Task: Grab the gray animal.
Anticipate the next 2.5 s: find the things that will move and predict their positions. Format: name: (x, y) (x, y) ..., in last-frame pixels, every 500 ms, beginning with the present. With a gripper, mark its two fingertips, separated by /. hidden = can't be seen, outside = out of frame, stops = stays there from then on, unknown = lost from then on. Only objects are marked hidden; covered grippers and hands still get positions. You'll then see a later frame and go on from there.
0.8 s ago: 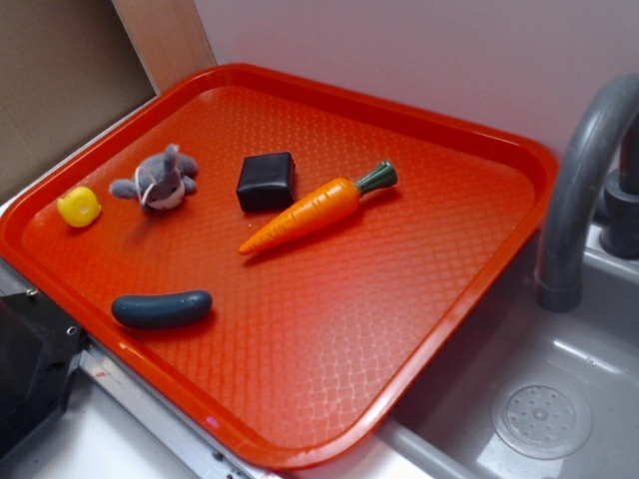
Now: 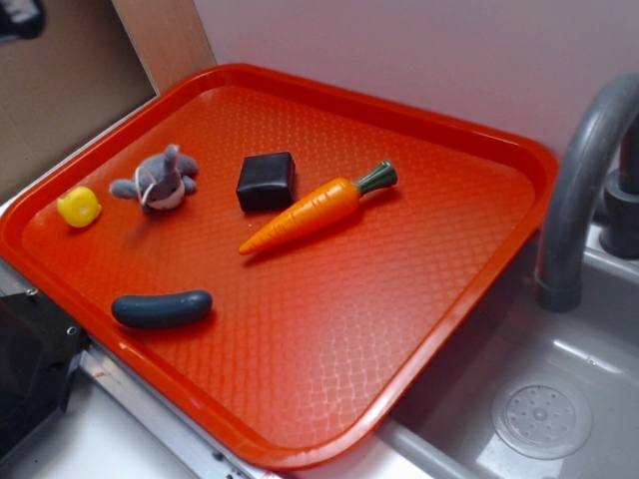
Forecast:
gray plush animal: (160, 182) (160, 182) (160, 182) (160, 182) (161, 182) (147, 180)
robot's right gripper: outside/(23, 25) (65, 90)/(150, 65) (96, 110)/(173, 90) (111, 166)/(185, 154) (136, 197)/(204, 184) (140, 194)/(194, 187)

